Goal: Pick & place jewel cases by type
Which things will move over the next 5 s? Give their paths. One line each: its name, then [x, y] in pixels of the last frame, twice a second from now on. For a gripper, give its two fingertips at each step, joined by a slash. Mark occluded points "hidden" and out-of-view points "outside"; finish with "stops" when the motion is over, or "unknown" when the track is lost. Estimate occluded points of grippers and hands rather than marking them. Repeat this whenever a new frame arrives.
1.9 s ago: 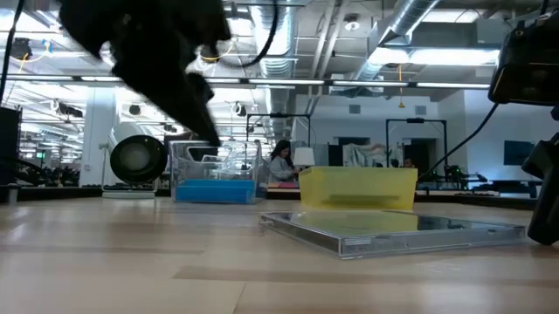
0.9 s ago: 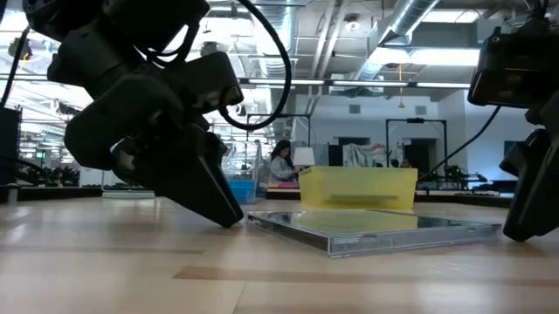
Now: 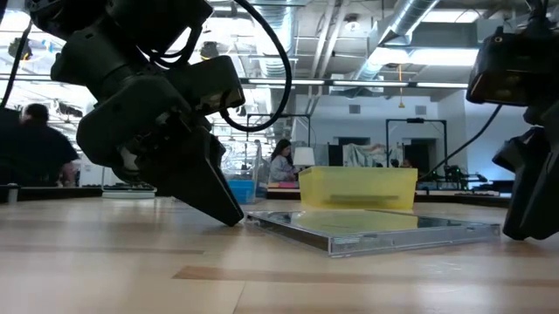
clear jewel case with black tray: [368, 229] [368, 229] [356, 229] [351, 229] [352, 226] [351, 229] [355, 228] [357, 228] [356, 222] [357, 214] [361, 202]
robot's left gripper: [219, 239]/[214, 243] [222, 237]/[217, 241] [222, 237]/[217, 241] [216, 242]/[212, 245] [212, 244]/[209, 247] [214, 243]/[210, 246] [229, 232]/[227, 233] [232, 229]/[232, 230] [244, 203]/[244, 204] [247, 189]/[247, 189] [255, 169]/[255, 169]
robot's right gripper: [526, 248]/[511, 248] [514, 257]/[495, 251] [499, 253]/[484, 251] [473, 240]/[461, 240] [473, 219]/[463, 222] [482, 230]/[471, 232] [473, 231]/[466, 232] [465, 229]/[458, 229] [455, 226]/[450, 226] stops

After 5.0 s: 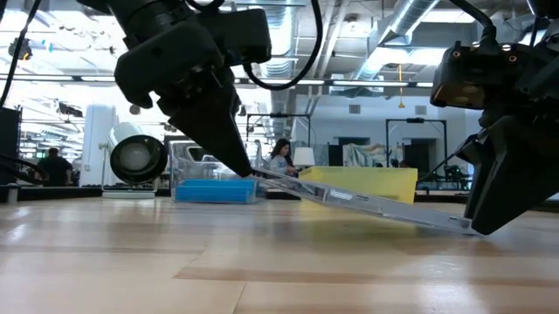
clear jewel case with black tray: [361, 202] [370, 188] [383, 175] [391, 174] stops
robot's left gripper: [255, 169]/[255, 169] [265, 153]/[265, 153] [286, 121]/[286, 121] stops
robot's right gripper: [459, 229]/[453, 229] [473, 233]/[467, 232] [507, 238]/[500, 237] [544, 245]/[535, 245] [550, 247]/[540, 247] outside outside [492, 148]/[500, 189] [441, 163]/[451, 196] [424, 156]/[433, 189] [396, 167]/[405, 203]

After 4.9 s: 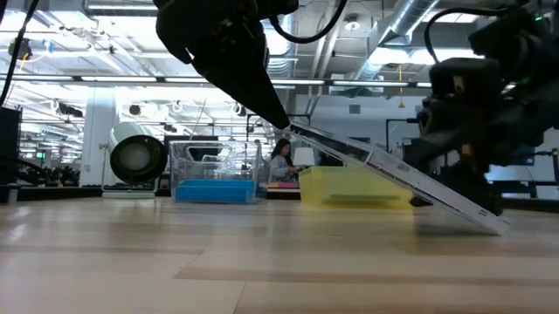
clear jewel case with black tray: [392, 176] [391, 188] [384, 192] [376, 195] [372, 193] [368, 190] [366, 188] [362, 178] [352, 155] [344, 105] [354, 99]
robot's left gripper: [284, 124]/[284, 124] [283, 125]/[283, 125] [275, 132]/[275, 132] [273, 136]/[273, 136] [251, 146]/[251, 146] [228, 155]/[228, 155] [220, 157]/[220, 157] [216, 159]/[216, 159] [209, 160]/[209, 160] stops
robot's right gripper: [404, 172]/[413, 206] [402, 156]/[405, 198] [412, 156]/[412, 187] [415, 159]/[413, 174] [421, 156]/[420, 164] [418, 151]/[417, 158] [417, 149]/[416, 156] [416, 141]/[414, 149] [411, 124]/[410, 131] [400, 86]/[399, 93] [401, 73]/[400, 79]

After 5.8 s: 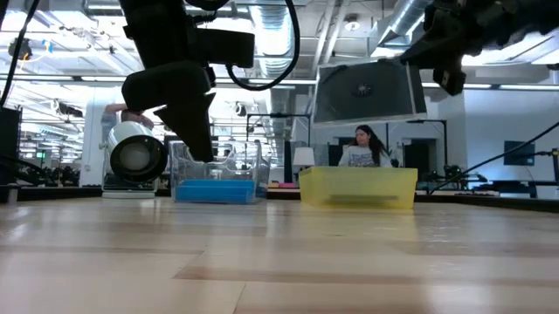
clear jewel case with black tray: [369, 91] [371, 80] [373, 86] [374, 104] [370, 123] [373, 136] [380, 136] [382, 134] [394, 150] [396, 169] [384, 194]
yellow plastic bin: [358, 188] [358, 188] [358, 188] [358, 188] [358, 188] [358, 188] [358, 188] [358, 188] [370, 188] [376, 188] [376, 188]
robot's left gripper: [207, 159]/[207, 159] [195, 166]/[195, 166] [235, 45]/[235, 45] [181, 11]/[181, 11] [185, 13]/[185, 13] [188, 14]/[188, 14] [186, 18]/[186, 18] stops
robot's right gripper: [400, 61]/[400, 66] [403, 45]/[404, 48] [379, 56]/[380, 59] [380, 70]/[381, 72] [370, 88]/[370, 90] [372, 101]/[372, 103] [376, 98]/[374, 100] [378, 95]/[376, 96] [383, 109]/[382, 111] [376, 115]/[374, 117] [365, 116]/[360, 119]

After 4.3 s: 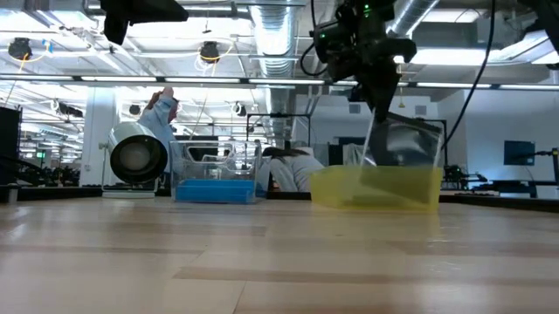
clear jewel case with black tray: [401, 160] [389, 184] [382, 199] stops
robot's left gripper: [188, 16]/[188, 16] [187, 19]/[187, 19] [188, 18]/[188, 18] [185, 14]/[185, 14] outside outside [166, 17]/[166, 17] [148, 12]/[148, 12] [143, 17]/[143, 17] [145, 37]/[145, 37] [145, 59]/[145, 59]
robot's right gripper: [382, 119]/[380, 121] [371, 113]/[368, 116] [357, 119]/[355, 122] [332, 36]/[333, 45] outside outside [390, 8]/[389, 21] [409, 33]/[408, 45] [431, 57]/[428, 70] [432, 65]/[429, 78] [433, 73]/[430, 85]

